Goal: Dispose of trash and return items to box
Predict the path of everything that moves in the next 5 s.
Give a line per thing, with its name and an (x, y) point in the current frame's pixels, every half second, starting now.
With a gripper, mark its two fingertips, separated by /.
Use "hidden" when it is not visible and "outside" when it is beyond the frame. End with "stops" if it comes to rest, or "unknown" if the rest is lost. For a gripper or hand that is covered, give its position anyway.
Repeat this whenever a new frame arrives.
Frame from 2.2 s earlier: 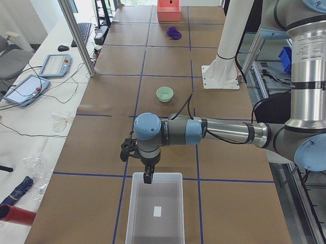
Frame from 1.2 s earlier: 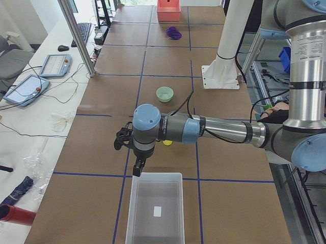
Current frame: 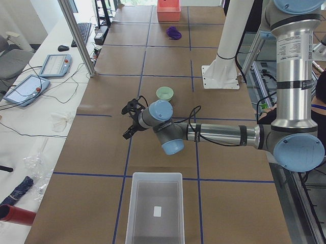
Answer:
yellow cup: hidden hidden hidden hidden (167, 138) (167, 137) (168, 136) (166, 139) (161, 150) (152, 175) (144, 195)
robot's left gripper: (126, 135)/(137, 124) (146, 145)/(152, 132) (157, 145)/(159, 138) (164, 147)/(166, 139) (164, 144)/(166, 136) (165, 143)/(167, 136) (167, 141)/(168, 137) (167, 139)/(167, 139) (158, 153)/(158, 153) (141, 177)/(141, 177) (140, 199)/(140, 199)

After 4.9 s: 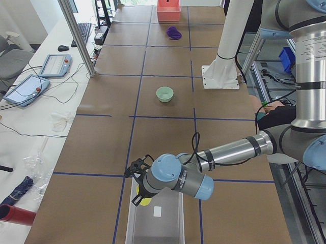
yellow cup: (144, 196) (146, 191) (146, 188) (146, 187) (147, 186) stops
purple cloth: (174, 33) (174, 33) (174, 33) (174, 33) (174, 33) (174, 33) (174, 33) (174, 33) (173, 32) (171, 31) (171, 19)
robot's left gripper: (139, 197)/(140, 197) (143, 197)/(144, 197) (145, 187)/(145, 186) (144, 188)/(147, 182) (134, 171)/(144, 157) (133, 163)/(144, 149) (138, 171)/(148, 155) (138, 171)/(147, 154) (138, 171)/(148, 154) (139, 172)/(148, 155) (145, 178)/(152, 159)
robot's right gripper: (168, 3)/outside (168, 3)/outside (168, 3)/outside (168, 3)/outside (166, 2)/outside (166, 12)/(165, 8) (171, 25)/(170, 20) (172, 30)/(171, 26) (172, 31)/(171, 29) (171, 27)/(171, 27) (170, 12)/(170, 12)

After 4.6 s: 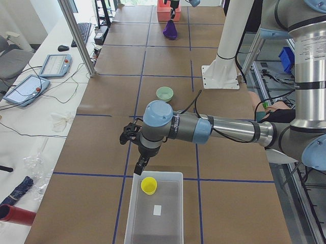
purple cloth: (170, 30) (171, 14) (171, 3) (171, 3) (172, 8) stops
robot's left gripper: (139, 173)/(149, 156) (146, 177)/(153, 158) (147, 173)/(153, 155) (145, 171)/(152, 153) (145, 170)/(152, 152) (132, 151)/(141, 135) (124, 120)/(137, 106) (131, 99)/(141, 87) (160, 90)/(161, 79) (170, 92)/(168, 86) (167, 99)/(167, 94)
robot's right gripper: (171, 24)/(171, 24) (170, 7)/(170, 6) outside outside outside outside outside stops

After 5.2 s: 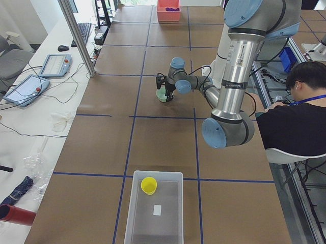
pale green bowl: (165, 94) (160, 92) (155, 91) (144, 113) (136, 136) (144, 164) (153, 192) (156, 212) (153, 221) (151, 225) (151, 225)
robot's left gripper: (167, 102)/(166, 97) (166, 101)/(165, 99) (155, 96)/(155, 96) (139, 110)/(139, 109) (126, 145)/(126, 144) (128, 188)/(128, 187) (140, 207)/(141, 207) (153, 217)/(153, 217) (145, 218)/(154, 208) (132, 195)/(144, 179) (145, 189)/(151, 170)

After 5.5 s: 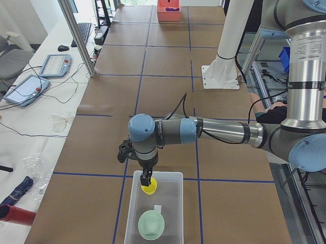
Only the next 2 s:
robot's left gripper: (149, 183)/(154, 164) (145, 179)/(151, 160) stops

